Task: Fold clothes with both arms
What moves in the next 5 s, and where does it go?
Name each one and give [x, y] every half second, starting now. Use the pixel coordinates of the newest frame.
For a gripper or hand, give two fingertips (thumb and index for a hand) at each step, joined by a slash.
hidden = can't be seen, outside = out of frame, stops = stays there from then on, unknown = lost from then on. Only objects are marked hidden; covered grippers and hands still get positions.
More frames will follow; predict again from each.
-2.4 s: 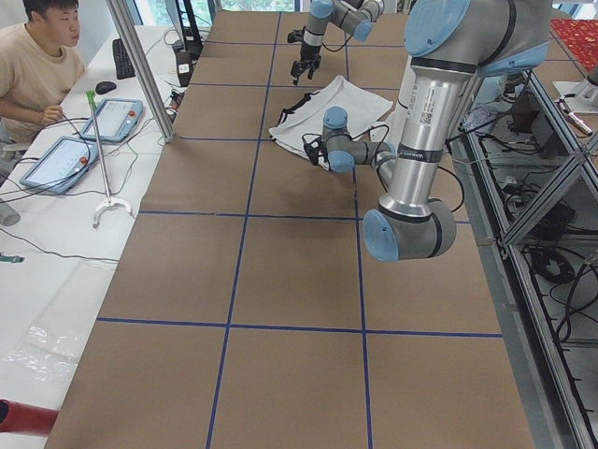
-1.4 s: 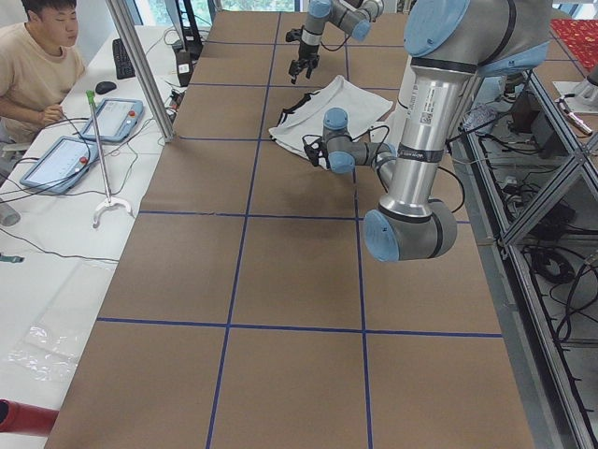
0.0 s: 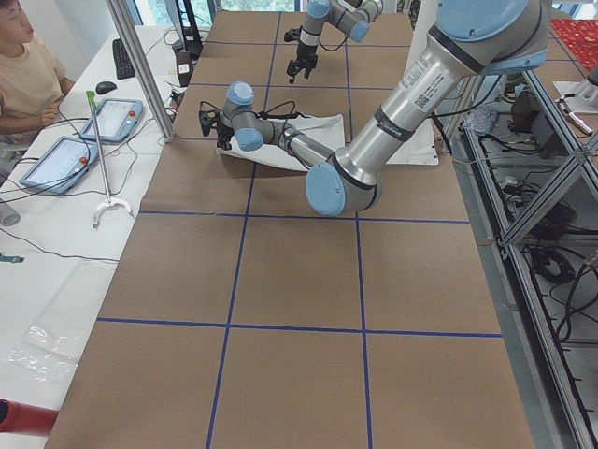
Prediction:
hand on the left: [55, 109]/[59, 113] [54, 107]/[58, 112] [52, 102]/[57, 108] [48, 92]/[56, 98] [48, 97]/[55, 103] [49, 102]/[55, 108] [50, 106]/[54, 112] [50, 108]/[54, 113] [50, 110]/[54, 114] [52, 114]/[58, 119] [57, 120]/[66, 126]
robot's left gripper: [218, 146]/[218, 146] [209, 145]/[208, 139] [218, 144]/[216, 130] [224, 147]/[222, 132] stops
robot's right gripper: [292, 84]/[306, 79] [291, 86]/[305, 81] [303, 108]/[312, 98] [319, 127]/[321, 114] [324, 130]/[322, 116] [322, 121]/[319, 106] [320, 108]/[316, 94] [316, 116]/[319, 103] [318, 125]/[329, 117] [322, 128]/[335, 123] [324, 128]/[337, 123]

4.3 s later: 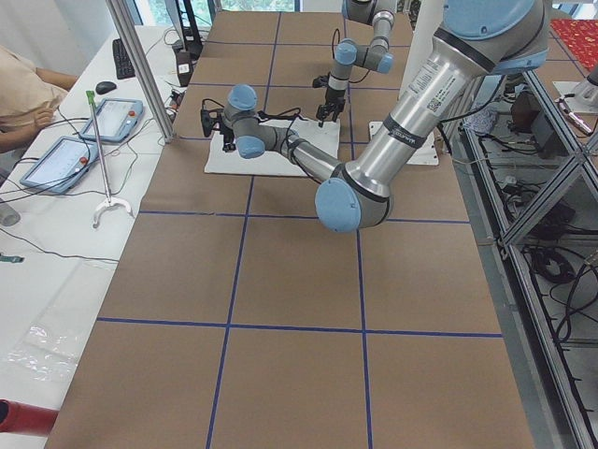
hand on the left: [50, 110]/[54, 115] [55, 117]/[62, 122] [60, 124]/[71, 130] stops
robot's left gripper: [225, 150]/[223, 135] [225, 148]/[223, 133] [225, 147]/[223, 132] [225, 147]/[223, 132] [225, 147]/[223, 132] [225, 147]/[223, 132] [226, 146]/[224, 131] [234, 148]/[231, 133] [289, 150]/[283, 136] [330, 169]/[322, 156] [340, 173]/[332, 161]

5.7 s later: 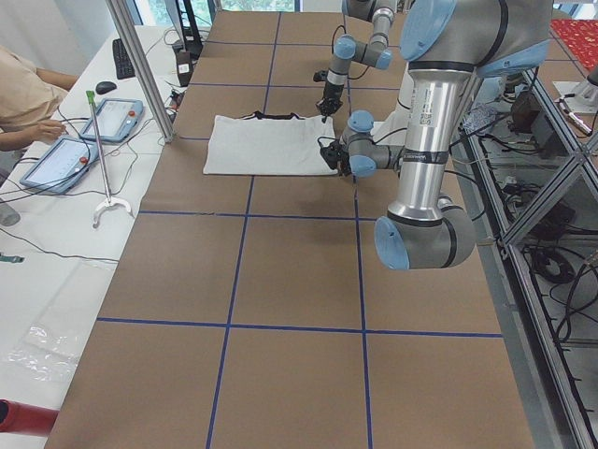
white shirt with black trim: [270, 145] [270, 145] [270, 145] [278, 142] [285, 140] [282, 141] [276, 142] [270, 144] stops
robot's left gripper: [340, 175]/[332, 163] [338, 174]/[332, 164] [335, 164]/[335, 163] [346, 141]/[345, 141] [341, 127]/[341, 127] [306, 127]/[306, 126] [280, 131]/[280, 131] [267, 142]/[267, 142] [265, 145]/[265, 144] [260, 148]/[260, 148] [252, 150]/[252, 150]
robot's right gripper: [324, 123]/[325, 123] [324, 123]/[325, 123] [324, 122]/[326, 122] [338, 109]/[339, 109] [329, 92]/[331, 92] [300, 91]/[301, 91] [281, 93]/[283, 93] [267, 102]/[269, 102] [261, 106]/[262, 106] stops

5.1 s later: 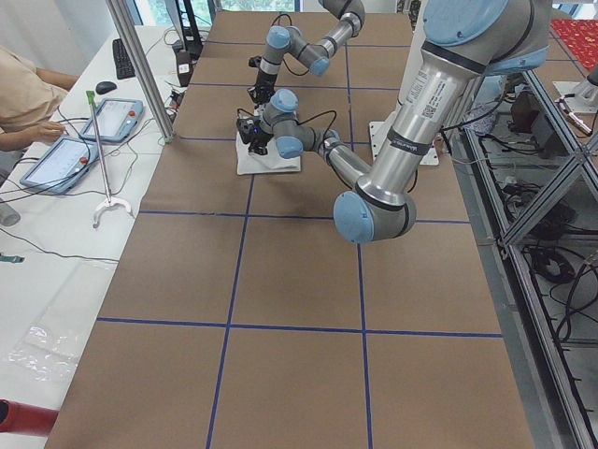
robot's left gripper: [251, 151]/[250, 150] [239, 161]/[237, 152] [225, 173]/[226, 152] [201, 210]/[216, 190] [182, 245]/[203, 224] [198, 264]/[217, 239] [215, 274]/[233, 248] [214, 268]/[232, 242] [219, 264]/[237, 238] [224, 271]/[242, 244] [222, 268]/[240, 242]
robot's right gripper: [257, 110]/[259, 110] [234, 104]/[245, 103] [223, 85]/[239, 82] [234, 51]/[243, 45] [258, 30]/[260, 23] [273, 19]/[272, 12] [277, 16]/[277, 8] [275, 16]/[275, 8] [278, 15]/[278, 7] stops

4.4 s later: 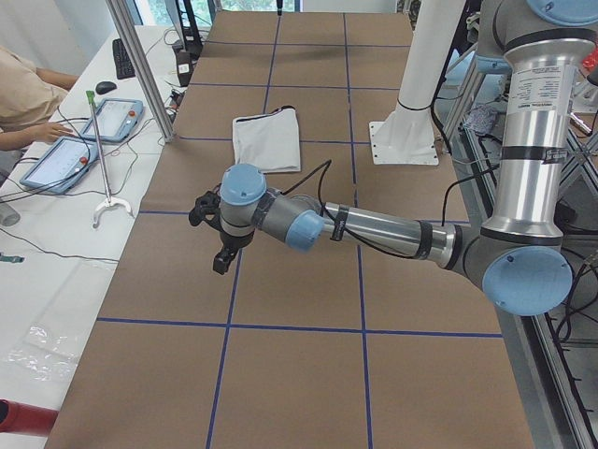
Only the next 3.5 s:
hand on the left: [63, 125]/[75, 133] [63, 125]/[75, 133] [63, 125]/[75, 133] [63, 125]/[75, 133] [63, 125]/[75, 133] [62, 125]/[74, 132] [60, 123]/[68, 130] [57, 121]/[63, 128]

